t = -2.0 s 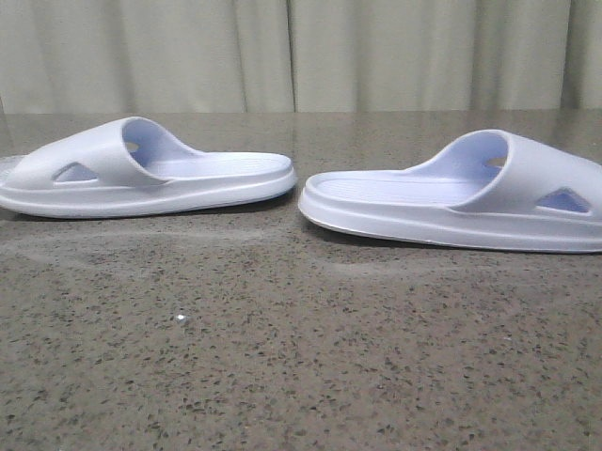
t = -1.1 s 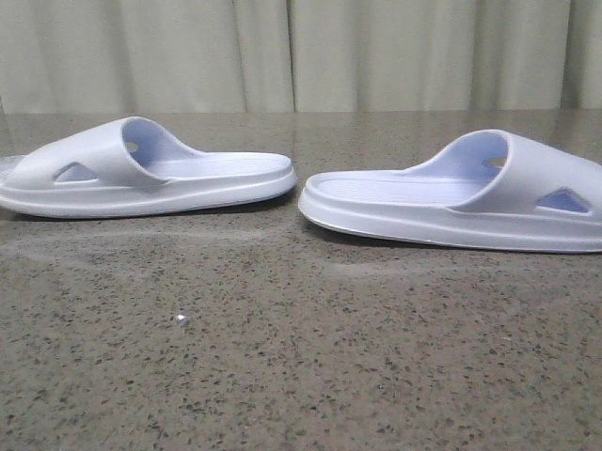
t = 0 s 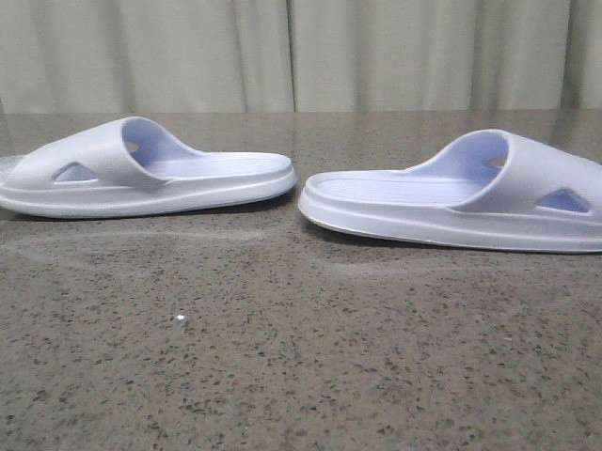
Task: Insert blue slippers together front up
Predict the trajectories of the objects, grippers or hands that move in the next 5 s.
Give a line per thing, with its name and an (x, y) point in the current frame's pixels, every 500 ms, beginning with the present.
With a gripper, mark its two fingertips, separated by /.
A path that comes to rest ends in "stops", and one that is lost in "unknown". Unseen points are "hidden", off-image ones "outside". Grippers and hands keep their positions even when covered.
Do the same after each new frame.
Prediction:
light blue slipper: (143, 175) (143, 175) (143, 175) (143, 175) (143, 175) (143, 175) (143, 175) (143, 175) (144, 174) (150, 172) (159, 169)
left gripper: outside outside outside outside outside outside outside (27, 133)/(0, 202) (52, 138)/(1, 206) (54, 152)/(6, 199) (51, 173)/(17, 191)

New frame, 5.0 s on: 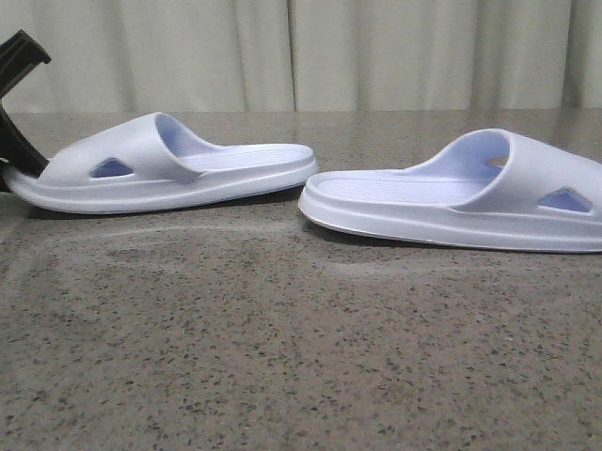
light blue slipper: (159, 169) (166, 144) (158, 27) (174, 6) (172, 9) stops
light blue slipper: (470, 199) (472, 199) (476, 200) (476, 200) (476, 200) (476, 200) (476, 200) (476, 200) (475, 200) (472, 199) (459, 193)
left gripper: (51, 173)/(17, 191) (61, 111)/(26, 129) outside outside outside outside outside outside outside outside outside
right gripper: outside outside outside outside outside outside outside outside outside (599, 161)/(600, 225) (596, 179)/(600, 222)

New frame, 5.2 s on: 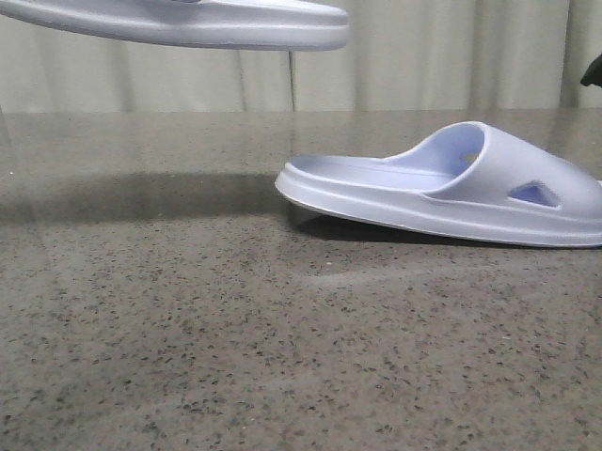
light blue slipper: (168, 12) (169, 12) (169, 11) (186, 12) (215, 19) (249, 11) (256, 12) (237, 22) (212, 33) (200, 41) (205, 45)
light blue slipper: (453, 191) (482, 122) hidden hidden (386, 0) hidden hidden hidden hidden (332, 4) (352, 9)
right gripper: (595, 186)/(600, 221) outside outside outside outside outside outside outside outside outside (480, 0)/(513, 8)

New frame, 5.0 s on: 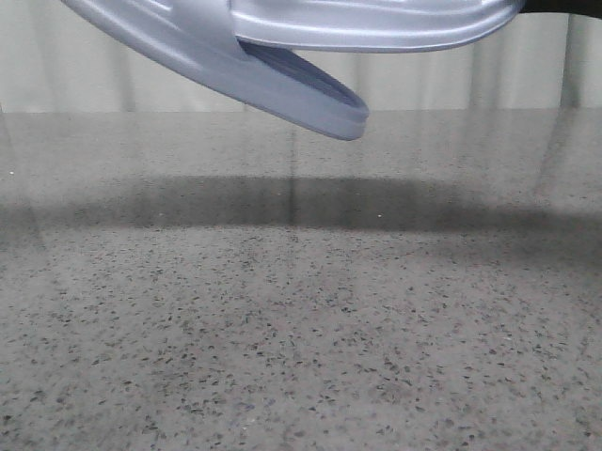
light blue slipper: (205, 45) (267, 9) (255, 47) (243, 85) (239, 133) (244, 165) (245, 178) (245, 186) stops
light blue slipper: (353, 9) hidden hidden hidden (384, 99) (379, 122) (376, 137) (370, 141) stops
left gripper: outside outside outside outside (129, 77)/(93, 97) (134, 122)/(97, 145) (137, 123)/(91, 162) (108, 123)/(55, 170) (71, 132)/(19, 164) outside outside

